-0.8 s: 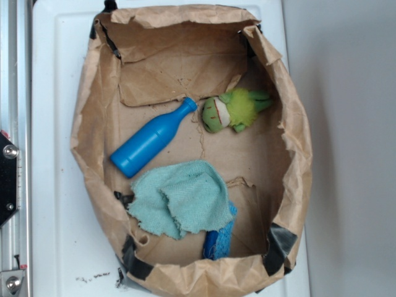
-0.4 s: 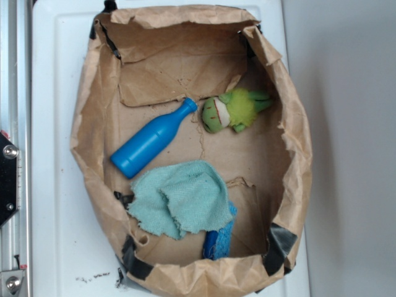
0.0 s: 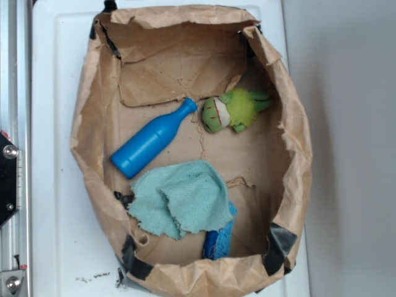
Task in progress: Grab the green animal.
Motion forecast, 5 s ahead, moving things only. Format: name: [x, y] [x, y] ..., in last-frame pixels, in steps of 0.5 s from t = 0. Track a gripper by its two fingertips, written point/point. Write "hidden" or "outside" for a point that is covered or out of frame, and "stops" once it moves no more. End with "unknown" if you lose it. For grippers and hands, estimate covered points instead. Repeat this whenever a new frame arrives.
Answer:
black robot gripper: outside outside [73, 145]/[74, 224] [152, 131]/[156, 212] [196, 119]/[199, 198] [239, 114]/[243, 187] [263, 114]/[266, 183] [269, 120]/[270, 181] [272, 124]/[272, 179] [262, 119]/[264, 182] [193, 80]/[203, 152]

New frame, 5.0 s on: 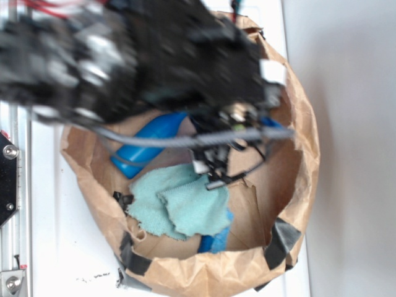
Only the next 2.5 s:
green plush frog: [234, 110] [239, 113] [244, 117] [243, 118] [224, 117] [201, 112]
black robot gripper: [193, 80]/[203, 152] [210, 88]/[220, 143] [226, 96]/[238, 134] [232, 100]/[243, 130] [213, 99]/[225, 132] [191, 93]/[202, 128]

